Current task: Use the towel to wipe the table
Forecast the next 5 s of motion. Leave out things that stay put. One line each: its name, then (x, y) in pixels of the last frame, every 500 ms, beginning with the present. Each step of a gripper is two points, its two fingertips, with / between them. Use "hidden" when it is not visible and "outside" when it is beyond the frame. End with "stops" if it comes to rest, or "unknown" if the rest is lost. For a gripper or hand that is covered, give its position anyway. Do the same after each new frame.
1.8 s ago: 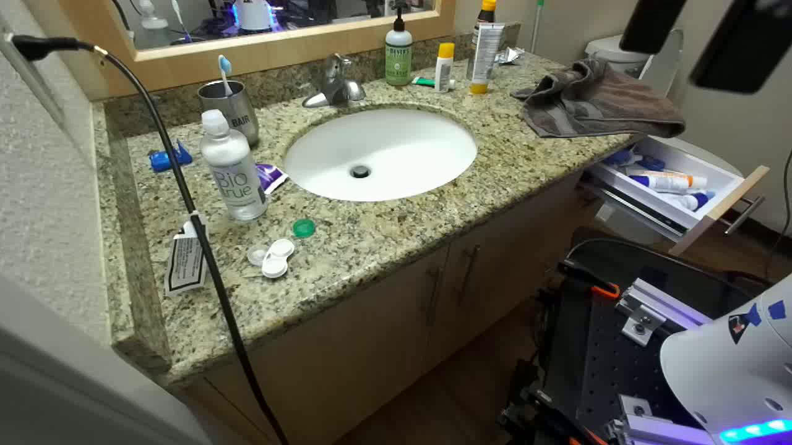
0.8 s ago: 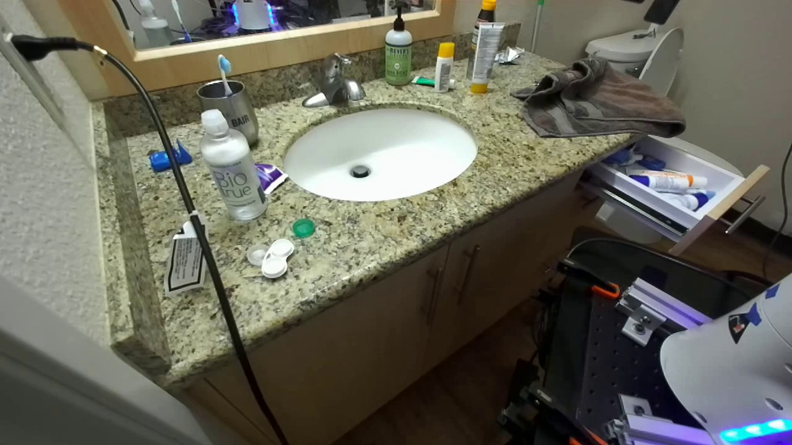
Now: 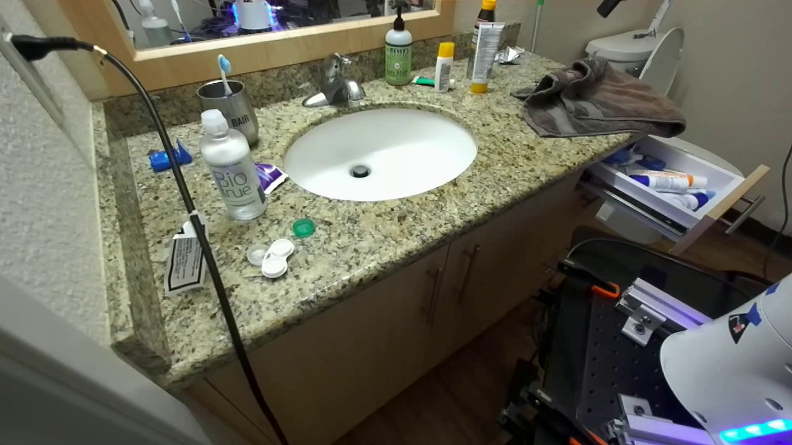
gray towel: (596, 104) (596, 104) (596, 104) (596, 104) (596, 104) (597, 105) (598, 105) (596, 105) (579, 112) (560, 132) (529, 159)
gripper: (600, 13)/outside (607, 9)/outside (592, 27)/(550, 19) (590, 49)/(549, 46) (591, 64)/(551, 61) (601, 91)/(562, 88) (584, 95)/(561, 91) (566, 85)/(564, 84) (543, 94)/(540, 94) (523, 107)/(520, 107) (510, 129)/(508, 129)

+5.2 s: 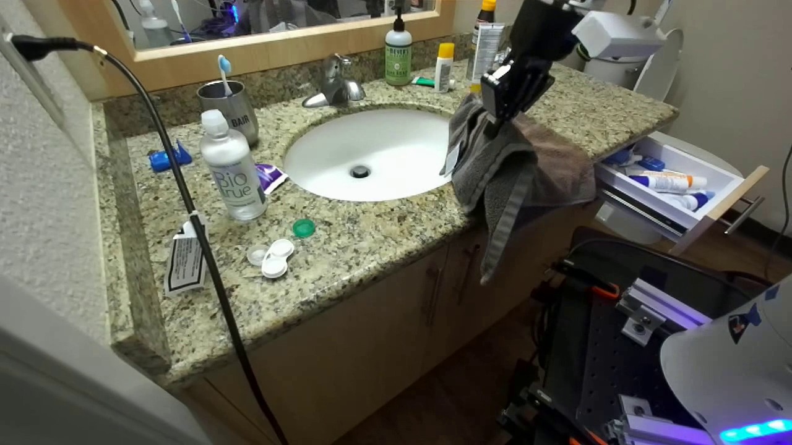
gray towel: (516, 169) (439, 202) (457, 188) (489, 166) (515, 134) (494, 153) (452, 191) (417, 213) (418, 211) (489, 160) (505, 145)
gripper: (492, 134)/(489, 134) (439, 132)/(436, 133) (482, 139)/(479, 139) (514, 134)/(511, 134) (554, 114)/(551, 115) (511, 130)/(508, 131) (482, 155)/(479, 156) (443, 181)/(440, 182) (435, 184)/(432, 185) (515, 139)/(512, 139) (551, 124)/(548, 125)

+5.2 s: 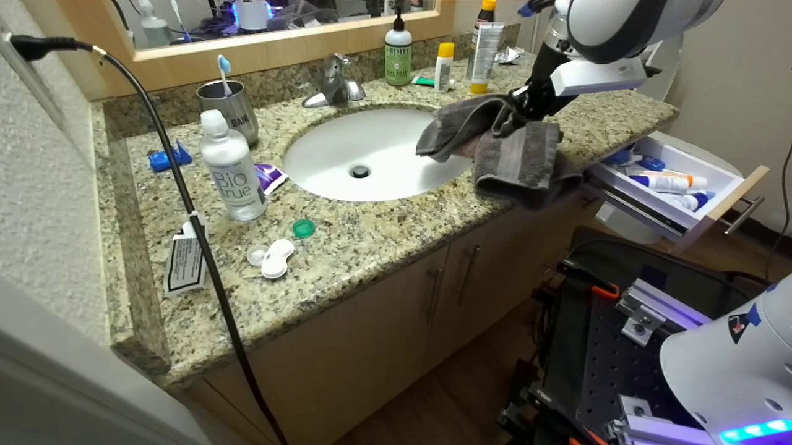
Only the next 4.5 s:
gray towel: (500, 146) (445, 198) (404, 227) (380, 242) (434, 206) (510, 154) (549, 121) (589, 89) (587, 79) (578, 88)
gripper: (526, 130)/(523, 130) (481, 171)/(478, 172) (447, 199)/(444, 201) (427, 227)/(424, 230) (473, 170)/(471, 171) (564, 128)/(561, 129) (614, 109)/(610, 109) (624, 60)/(621, 59) (620, 36)/(618, 35) (592, 83)/(585, 80)

